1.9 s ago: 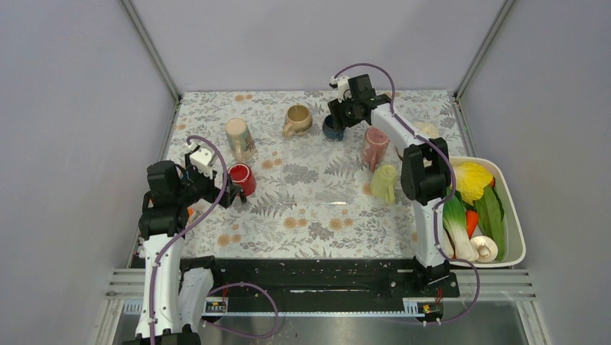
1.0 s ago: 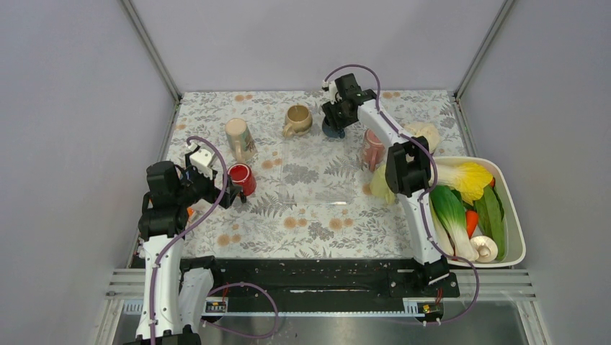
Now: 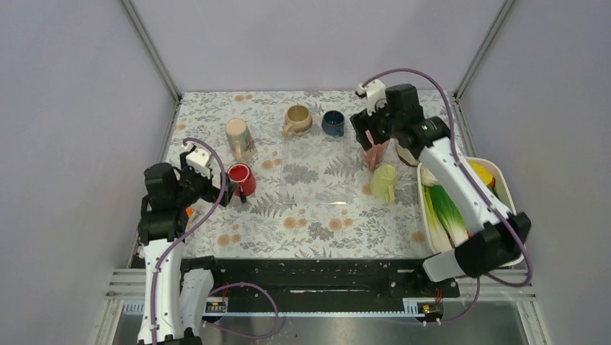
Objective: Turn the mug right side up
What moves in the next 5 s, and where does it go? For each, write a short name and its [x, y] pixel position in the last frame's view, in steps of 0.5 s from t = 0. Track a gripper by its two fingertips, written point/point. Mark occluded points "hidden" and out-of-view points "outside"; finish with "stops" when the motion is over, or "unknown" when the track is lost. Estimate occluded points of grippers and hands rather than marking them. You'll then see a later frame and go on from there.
red mug: [242, 179] [242, 179] [242, 179] [240, 178] [239, 176] [236, 172] [248, 138] [264, 107] [279, 96] [292, 105] [303, 111]
robot's left gripper: [213, 170]/[238, 182] [215, 175]/[239, 182] [224, 182]/[248, 190] [225, 185]/[238, 188] [230, 187]/[233, 187] [227, 185]/[229, 185] [239, 152]/[242, 153] [262, 107]/[263, 108] [278, 116]/[278, 116] [287, 123]/[287, 123] [300, 131]/[300, 131]
robot's right gripper: [357, 139]/[377, 125] [373, 182]/[393, 165] [370, 182]/[389, 165] [370, 183]/[389, 166] [370, 184]/[389, 167] [369, 185]/[388, 168] [361, 174]/[381, 155] [328, 138]/[342, 126] [312, 129]/[314, 125] [305, 131]/[305, 131] [304, 132]/[304, 133]

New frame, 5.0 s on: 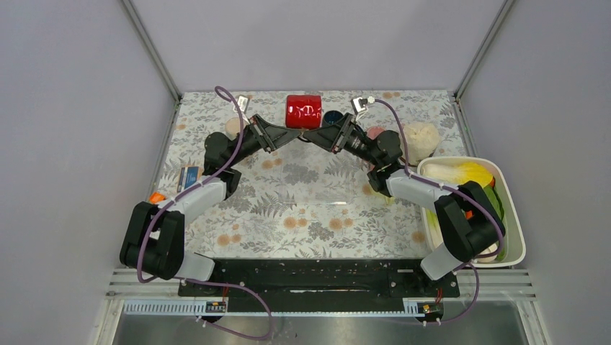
red mug: [304, 112] [305, 112] [308, 110] [318, 116] [328, 123] [330, 134] [329, 141] stops
robot's left gripper: [300, 131]/[300, 131] [303, 131]/[303, 131] [305, 133]/[306, 134] [301, 133]/[305, 136] [275, 110]/[286, 118] [229, 138]/[249, 152] [230, 167]/[248, 182] stops
robot's right gripper: [304, 132]/[304, 134] [305, 134]/[305, 135] [314, 128]/[314, 129] [322, 134]/[324, 134] [336, 139]/[339, 136] [339, 155]/[342, 152] [337, 153]/[340, 151] [337, 149]/[340, 147] stops

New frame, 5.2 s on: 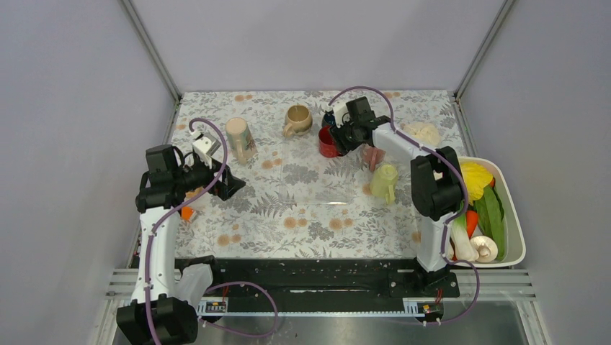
tall cream patterned mug: [241, 140] [241, 140] [241, 140] [241, 140] [242, 140] [243, 136] [251, 117] [270, 113] [280, 111] [292, 114] [295, 114]
robot's left gripper: [226, 166]/[245, 181] [215, 151]/[238, 160] [226, 141]/[250, 147] [230, 144]/[245, 146] [234, 148]/[243, 149] [237, 148]/[240, 148] [246, 120]/[249, 119] [264, 123]/[266, 122] [273, 125]/[274, 123] [285, 128]/[285, 127] [289, 130]/[289, 129]
robot's right gripper: [338, 151]/[348, 143] [352, 138]/[373, 119] [365, 162]/[388, 143] [363, 165]/[386, 146] [363, 165]/[386, 146] [360, 165]/[382, 146] [334, 150]/[350, 138] [320, 135]/[328, 132] [309, 137]/[313, 140] [299, 140]/[300, 144] [298, 137]/[298, 141]

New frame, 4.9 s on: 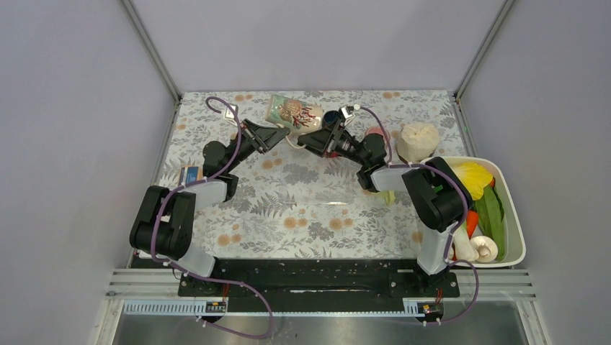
tall cream patterned mug: [295, 114] [294, 115] [294, 117] [295, 117] [300, 120] [313, 131] [326, 141] [321, 150] [317, 162] [316, 169] [315, 176]
robot's left gripper: [289, 130]/[289, 129] [291, 132]/[292, 131] [295, 135]/[295, 135] [297, 137]/[297, 137] [301, 136]/[301, 136] [306, 150]/[309, 153] [297, 146]/[302, 149] [292, 143]/[299, 146] [287, 136]/[293, 139] [299, 141]/[305, 143] [309, 154]/[311, 154]
robot's right gripper: [298, 137]/[298, 141] [299, 137]/[298, 140] [302, 134]/[302, 137] [303, 135]/[302, 137] [308, 132]/[307, 135] [321, 119]/[321, 120] [318, 130]/[318, 130] [313, 151]/[313, 151] [316, 165]/[315, 164] [317, 172]/[316, 171] [312, 179]/[311, 178]

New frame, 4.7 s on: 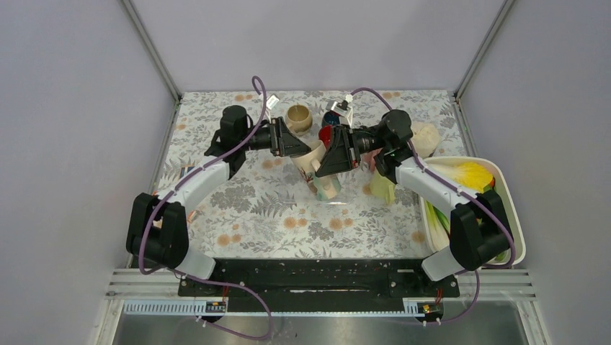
tall cream patterned mug: [316, 171] [314, 182] [310, 179] [301, 173] [298, 174] [297, 176] [299, 182] [305, 188] [314, 177] [317, 170] [320, 165]
robot's left gripper: [306, 148]/[311, 149] [309, 159]/[309, 159] [308, 159]/[308, 159] [294, 154]/[294, 154] [288, 160]/[289, 160] [289, 161]/[290, 161] [288, 162]/[289, 162] [274, 149]/[292, 153] [248, 131]/[267, 133] [221, 143]/[239, 145] [223, 152]/[240, 156]
robot's right gripper: [316, 174]/[315, 173] [315, 182]/[314, 182] [318, 185]/[313, 183] [307, 180]/[306, 176] [313, 184]/[320, 175] [312, 190]/[319, 177] [313, 188]/[315, 183] [321, 196]/[322, 191] [328, 187]/[330, 182] [331, 175]/[334, 171] [333, 173]/[336, 170]

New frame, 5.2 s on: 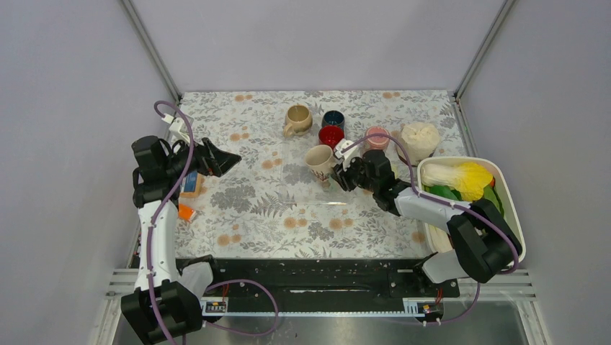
tall cream patterned mug: [322, 165] [329, 169] [330, 169] [330, 169] [334, 167] stops
robot's right gripper: [332, 176]/[338, 170] [336, 185]/[344, 177] [341, 179]/[349, 172] [342, 182]/[350, 175] [347, 185]/[351, 182] [346, 188]/[355, 181] [359, 176]/[378, 161] [389, 201]/[407, 189] [385, 199]/[400, 190] [385, 193]/[395, 188] [390, 191]/[394, 188]

